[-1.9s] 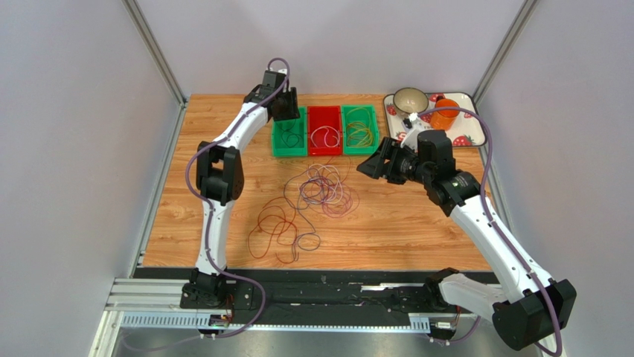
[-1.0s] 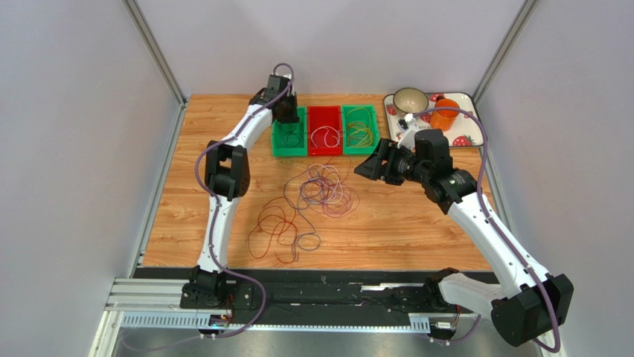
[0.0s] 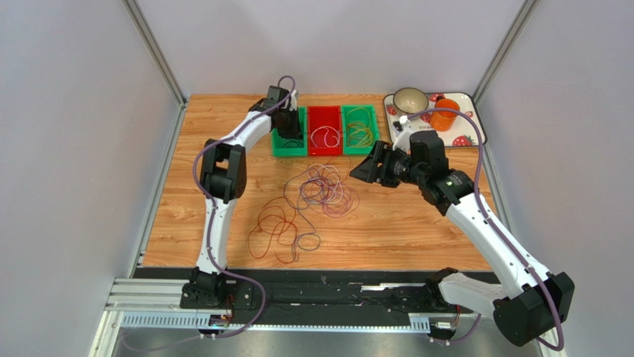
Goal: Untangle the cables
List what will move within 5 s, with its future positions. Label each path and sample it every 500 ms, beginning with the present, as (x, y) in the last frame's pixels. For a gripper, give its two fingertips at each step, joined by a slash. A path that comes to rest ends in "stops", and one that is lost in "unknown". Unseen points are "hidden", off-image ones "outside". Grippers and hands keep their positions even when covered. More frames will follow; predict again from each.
dark blue cable: (305, 233) (305, 233) (305, 233) (305, 233) (305, 233) (305, 233) (309, 229) (308, 201) (295, 153) (287, 125) (287, 106)
robot's left gripper: (301, 137)/(301, 137) (291, 121)/(303, 121) (278, 135)/(293, 135) (287, 179)/(304, 183) (292, 216)/(307, 221) (298, 228)/(311, 233) (307, 232)/(307, 232) (318, 191)/(318, 191) (297, 132)/(297, 132) (284, 110)/(284, 110) (286, 84)/(286, 84)
robot's right gripper: (350, 174)/(365, 177) (347, 175)/(362, 178) (347, 175)/(362, 177) (346, 178)/(361, 180) (346, 180)/(361, 182) (346, 182)/(361, 184) (345, 183)/(360, 186) (343, 182)/(358, 185) (339, 183)/(354, 185) (343, 190)/(357, 193) (344, 192)/(359, 194)

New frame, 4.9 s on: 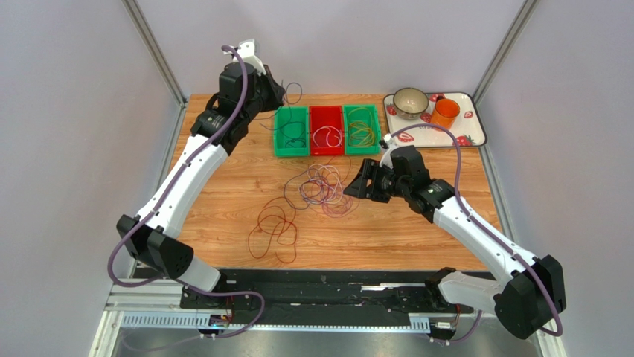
dark blue cable: (283, 107) (297, 103) (300, 101) (292, 117) (294, 123) (294, 128) stops
robot's left gripper: (282, 90)/(282, 90) (299, 73)/(299, 73) (295, 86)/(295, 86) (284, 104)/(284, 104) (292, 106)/(292, 106) (302, 110)/(302, 110) (303, 101)/(303, 101) (294, 104)/(294, 104) (288, 112)/(288, 112) (284, 118)/(293, 111) (288, 106)/(293, 102)

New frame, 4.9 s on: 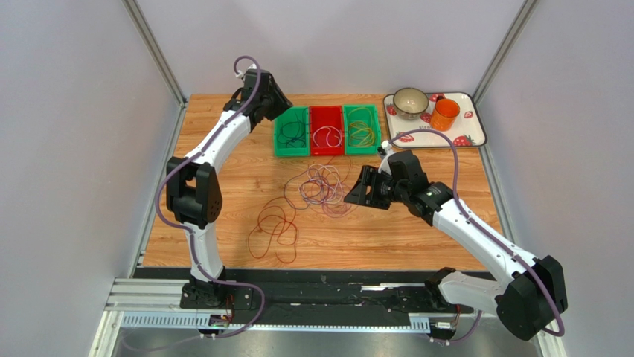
dark blue cable: (308, 190) (308, 190) (308, 190) (308, 190) (308, 190) (308, 190) (308, 190) (308, 190) (308, 189) (308, 182) (307, 176)
red cable: (274, 228) (274, 228) (274, 228) (274, 228) (274, 228) (274, 228) (274, 228) (274, 228) (275, 228) (285, 224) (294, 220)
robot's left gripper: (283, 110)/(291, 104) (302, 115)/(303, 115) (295, 119)/(295, 119) (287, 125)/(287, 125) (304, 123)/(308, 122) (294, 115)/(303, 112) (279, 150)/(291, 147) (281, 171)/(292, 169) (285, 180)/(293, 180) (294, 180)/(294, 180) (293, 143)/(293, 143)
robot's right gripper: (344, 200)/(359, 203) (343, 201)/(358, 203) (343, 202)/(357, 204) (342, 202)/(357, 205) (341, 202)/(356, 204) (341, 201)/(355, 203) (337, 194)/(353, 196) (328, 187)/(344, 189) (331, 194)/(347, 195) (333, 196)/(348, 196) (332, 185)/(348, 186)

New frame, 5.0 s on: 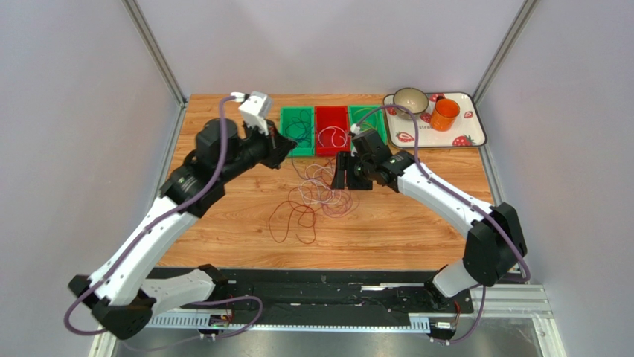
dark blue cable: (307, 175) (309, 191) (311, 206) (316, 202) (318, 199) (318, 200) (319, 200) (318, 199) (317, 189) (316, 162) (308, 136)
red cable: (294, 220) (297, 218) (300, 217) (306, 214) stops
robot's left gripper: (296, 142)/(296, 142) (296, 163)/(296, 163) (310, 169)/(310, 169) (284, 138)/(284, 138) (297, 156)/(297, 156) (299, 157)/(299, 157) (298, 157)/(298, 157) (298, 157)/(298, 157) (291, 158)/(300, 165) (251, 190)/(278, 200) (220, 206)/(248, 213)
robot's right gripper: (332, 187)/(348, 188) (340, 182)/(358, 180) (342, 210)/(358, 209) (335, 207)/(347, 203) (330, 207)/(342, 202) (325, 205)/(338, 201) (323, 197)/(336, 193) (326, 198)/(331, 196) (327, 185)/(327, 185) (321, 119)/(321, 119) (312, 95)/(312, 95)

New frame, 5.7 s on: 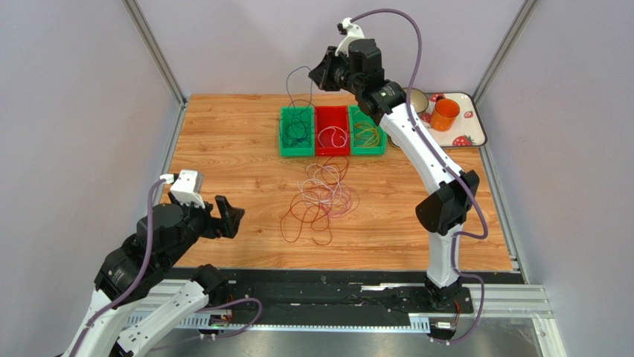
dark blue cable: (298, 102) (304, 96) (314, 89) (307, 92) (294, 108) (292, 114) (296, 122) (296, 129) stops
robot's right gripper: (313, 74)/(313, 74) (319, 67)/(319, 67) (328, 58)/(328, 58) (318, 62)/(318, 62) (304, 83)/(304, 83) (307, 94)/(307, 94) (311, 108)/(311, 108) (312, 115)/(312, 115) (306, 112)/(313, 112) (303, 104)/(310, 104) (287, 115)/(287, 115)

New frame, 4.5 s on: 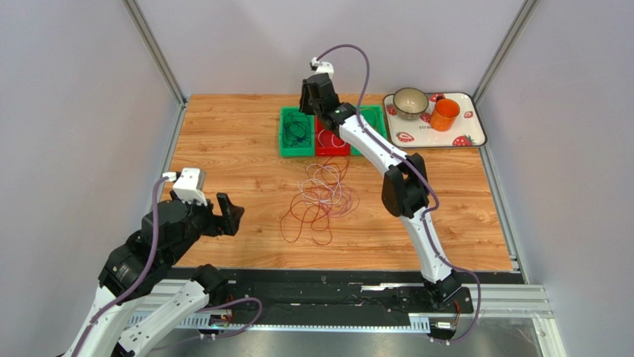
robot's left gripper: (214, 205)/(243, 208) (213, 205)/(242, 208) (212, 205)/(241, 207) (212, 205)/(241, 207) (218, 203)/(248, 205) (252, 202)/(278, 202) (266, 198)/(289, 198) (250, 202)/(273, 203) (236, 201)/(262, 203) stops
robot's right gripper: (302, 102)/(309, 103) (287, 116)/(287, 116) (296, 134)/(296, 134) (286, 128)/(289, 129) (297, 119)/(301, 120) (334, 166)/(344, 167) (333, 178)/(340, 179) (324, 162)/(337, 162) (330, 166)/(336, 166) (340, 174)/(340, 174) (339, 155)/(339, 155)

